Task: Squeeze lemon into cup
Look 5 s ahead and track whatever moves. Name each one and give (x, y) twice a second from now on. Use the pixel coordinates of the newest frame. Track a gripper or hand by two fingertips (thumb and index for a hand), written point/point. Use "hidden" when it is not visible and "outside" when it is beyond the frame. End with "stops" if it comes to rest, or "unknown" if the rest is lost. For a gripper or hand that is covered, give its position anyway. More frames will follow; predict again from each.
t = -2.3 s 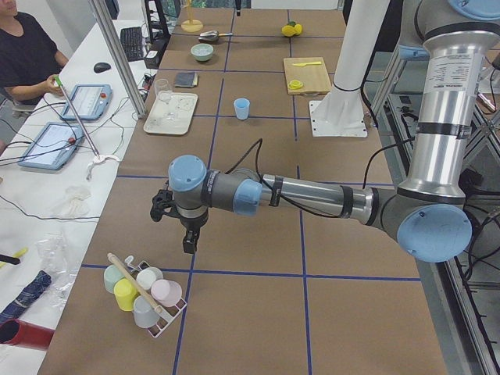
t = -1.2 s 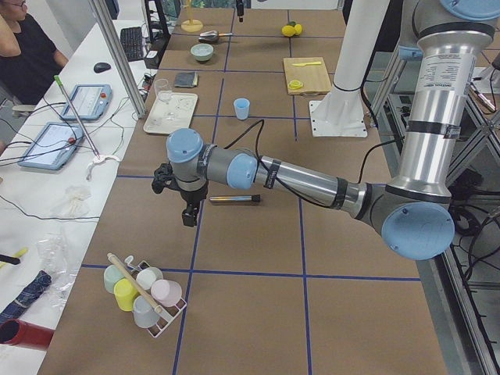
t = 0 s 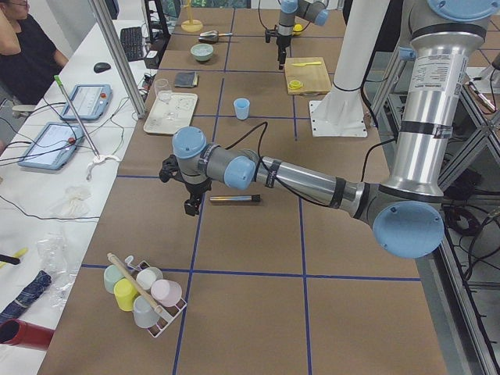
yellow lemon slice: (297, 84) (297, 84) (297, 84) (297, 84) (296, 84) (295, 83) (293, 83) (292, 82) (290, 78) (286, 76) (276, 77)
hand on the left: outside outside (51, 26)/(56, 31) (95, 67)/(100, 62) (100, 71)/(106, 66) (86, 77)/(92, 75) (69, 83)/(75, 84) (54, 89)/(60, 93) stops
robot's right gripper: (279, 69)/(278, 61) (295, 82)/(293, 74) (298, 86)/(296, 77) (298, 88)/(296, 79) (298, 89)/(296, 80) (297, 89)/(295, 83) (294, 86)/(293, 80) (293, 83)/(292, 79) (290, 80)/(290, 76) (288, 76)/(288, 73) (283, 75)/(283, 73)

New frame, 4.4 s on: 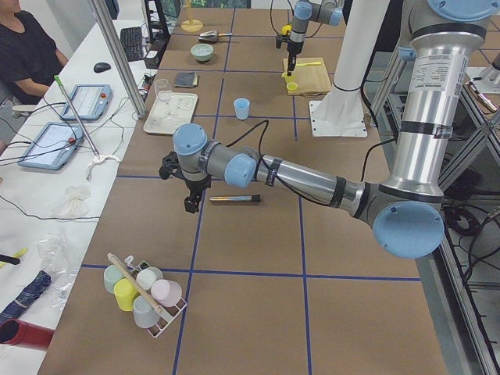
yellow lemon slice: (287, 76) (278, 77) (268, 78) (253, 81) (240, 87) (238, 94) (240, 98) (241, 102) hidden hidden hidden
robot's left gripper: (196, 211)/(207, 189) (196, 211)/(207, 189) (196, 211)/(207, 189) (196, 211)/(207, 189) (198, 209)/(209, 187) (198, 207)/(208, 185) (197, 206)/(208, 184) (198, 205)/(209, 183) (198, 203)/(209, 181) (211, 201)/(217, 181) (220, 210)/(223, 192)
robot's right gripper: (288, 76)/(288, 73) (284, 75)/(284, 73) (273, 76)/(273, 74) (252, 80)/(253, 78) (238, 90)/(239, 87) (238, 95)/(239, 93) (240, 98)/(242, 94) (241, 99)/(244, 93) (242, 97)/(245, 90) (240, 71)/(244, 64) (241, 59)/(243, 51)

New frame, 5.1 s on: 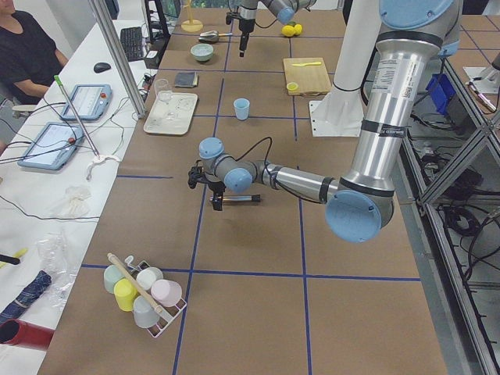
metal muddler with black tip: (234, 198) (235, 191) (235, 183) (236, 160) (237, 122) (238, 85) (234, 83) (233, 86) (233, 89) (234, 92) (236, 94)
robot's left gripper: (220, 210)/(223, 193) (222, 208)/(224, 196) (222, 197)/(224, 191) (221, 162)/(222, 156) (225, 116)/(226, 111) (226, 84)/(229, 79) (221, 76)/(223, 71) (224, 82)/(226, 78) (225, 83)/(227, 79) (226, 89)/(228, 85) (229, 94)/(230, 90)
robot's right gripper: (241, 58)/(243, 51) (241, 58)/(243, 51) (241, 58)/(243, 51) (242, 56)/(244, 49) (242, 53)/(245, 46) (241, 48)/(243, 40) stops

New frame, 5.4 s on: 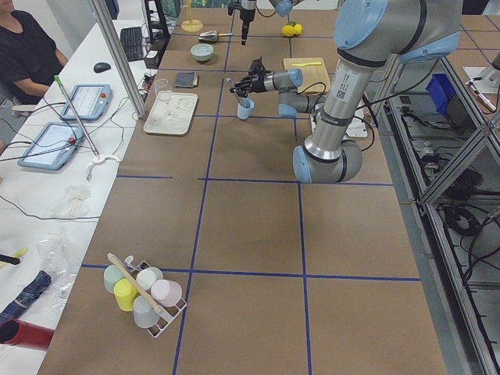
metal muddler with black tip: (237, 95) (236, 94) (235, 93) (237, 122) (240, 159) (242, 195) (240, 200) (238, 204) hidden hidden hidden
robot's left gripper: (230, 91)/(231, 87) (230, 74)/(233, 70) (228, 80)/(231, 76) (213, 118)/(216, 115) (210, 166)/(213, 161) (229, 199)/(231, 193) (227, 205)/(228, 200) (225, 210)/(226, 204) (221, 210)/(224, 193) (200, 221)/(209, 200) (195, 259)/(206, 233)
robot's right gripper: (242, 46)/(243, 38) (242, 46)/(243, 38) (242, 46)/(243, 38) (242, 46)/(243, 38) (242, 46)/(243, 38) (242, 47)/(243, 38) (242, 47)/(244, 38) (242, 47)/(244, 38) (242, 45)/(243, 37) (240, 33)/(240, 26) (240, 18)/(240, 11)

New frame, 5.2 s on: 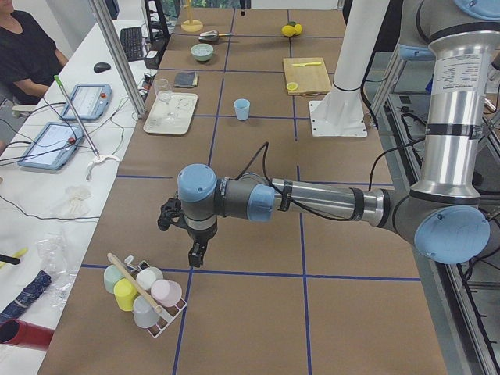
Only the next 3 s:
hand on the left: (53, 89)/(59, 93) (53, 89)/(59, 93) (52, 90)/(58, 94) (50, 91)/(56, 95) (69, 84)/(75, 84) (88, 76)/(95, 73) (98, 73)/(105, 68)
robot's left gripper: (200, 263)/(210, 236) (204, 259)/(213, 233) (204, 255)/(213, 228) (209, 262)/(218, 235) stops

